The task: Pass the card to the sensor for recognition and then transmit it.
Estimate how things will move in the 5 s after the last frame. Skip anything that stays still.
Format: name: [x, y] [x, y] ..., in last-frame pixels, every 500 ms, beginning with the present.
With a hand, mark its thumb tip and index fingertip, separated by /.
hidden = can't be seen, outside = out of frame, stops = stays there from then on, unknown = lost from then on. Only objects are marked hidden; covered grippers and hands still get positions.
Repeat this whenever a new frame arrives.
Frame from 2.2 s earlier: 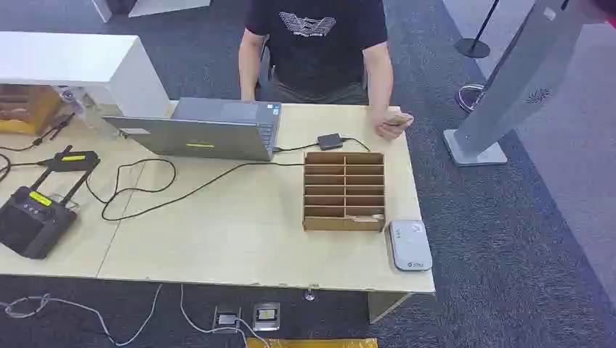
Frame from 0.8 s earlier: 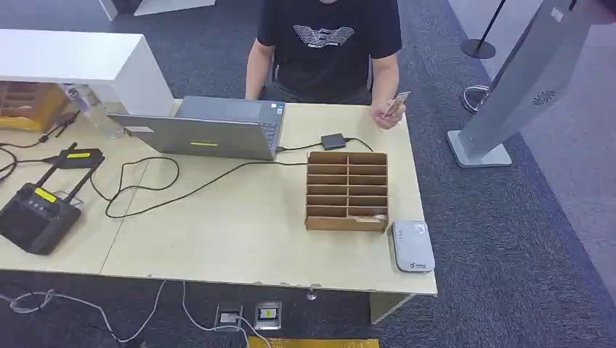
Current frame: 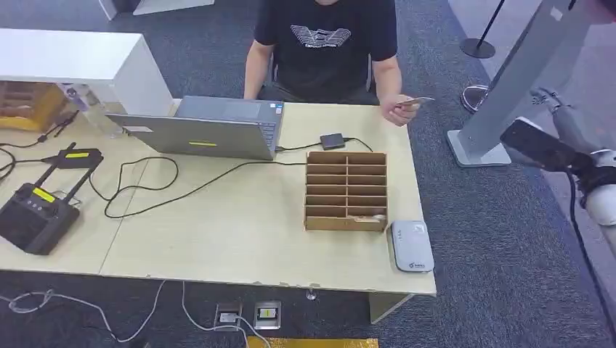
printed ID card: [416, 101] [446, 145] [449, 158] [444, 159] [446, 173] [453, 194] [451, 214] [444, 224] [445, 220] [447, 211] [450, 203]
human hand: [410, 99]/[418, 106] [445, 140]/[454, 142] [450, 153]/[459, 155] [429, 138]/[436, 143] [387, 126]/[392, 135] [378, 125]/[383, 133] [375, 127]/[378, 136] [374, 129]/[377, 137] stops
robot hand: [534, 104]/[532, 90] [475, 133]/[476, 114] [449, 155]/[447, 144] [444, 161]/[443, 151] [445, 175]/[446, 166] [453, 196]/[454, 188] [452, 216]/[453, 207] [445, 226]/[445, 217] [445, 222]/[446, 213] [448, 214]/[448, 205] [451, 206]/[451, 198]

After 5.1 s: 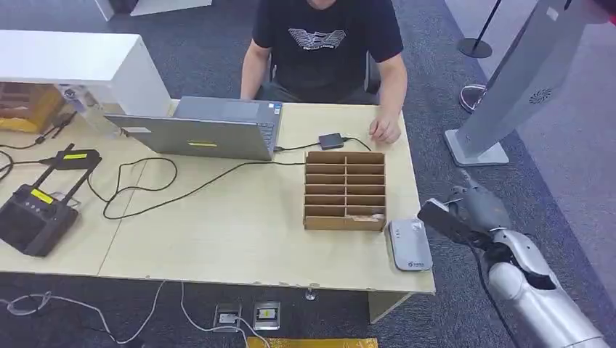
printed ID card: [450, 202] [492, 138] [460, 115] [410, 122] [389, 114] [370, 112] [350, 118] [342, 116] [334, 116] stops
human hand: [372, 132]/[373, 140] [374, 129]/[378, 139] [385, 118]/[387, 130] [392, 121]/[398, 129] [382, 111]/[385, 119] [364, 104]/[366, 116] [344, 110]/[350, 125] [337, 111]/[341, 123] [329, 111]/[333, 121] [327, 106]/[330, 113] [325, 103]/[328, 112]
robot hand: [451, 205]/[451, 196] [489, 140]/[488, 131] [460, 117]/[458, 108] [411, 125]/[408, 116] [403, 131]/[406, 108] [406, 140]/[412, 108] [412, 157]/[419, 123] [430, 182]/[434, 133] [424, 216]/[431, 157] [395, 237]/[408, 176] [377, 243]/[383, 187]

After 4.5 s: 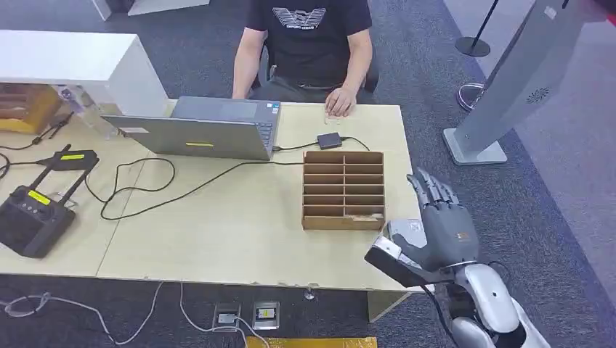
brownish key card: [366, 218] [366, 218] [366, 218] [366, 218] [366, 218] [366, 218] [366, 218] [366, 218] [366, 218] [367, 205] [368, 189]
human hand: [327, 106]/[330, 113] [325, 103]/[328, 112] [323, 102]/[327, 111] [323, 102]/[327, 110] [323, 102]/[327, 109] [323, 102]/[327, 108] [324, 102]/[328, 108] [324, 102]/[328, 108] [324, 102]/[327, 108] [325, 99]/[332, 104] [326, 94]/[338, 100]
robot hand: [395, 237]/[408, 176] [377, 243]/[383, 187] [367, 246]/[369, 193] [367, 244]/[369, 192] [366, 246]/[367, 194] [363, 248]/[363, 198] [360, 247]/[360, 197] [357, 244]/[357, 197] [356, 239]/[356, 204] [361, 218]/[361, 192] [368, 195]/[367, 175]

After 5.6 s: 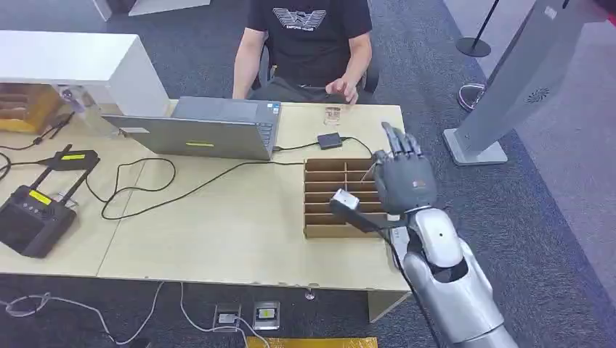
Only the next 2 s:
brownish key card: [370, 170] [395, 118] [399, 99] [382, 122] [382, 130]
human hand: [327, 89]/[346, 95] [357, 97]/[372, 95] [376, 102]/[391, 99] [377, 112]/[392, 112] [376, 123]/[388, 123]
robot hand: [375, 166]/[374, 155] [409, 115]/[409, 103] [414, 97]/[415, 84] [387, 123]/[388, 109] [382, 135]/[382, 117]

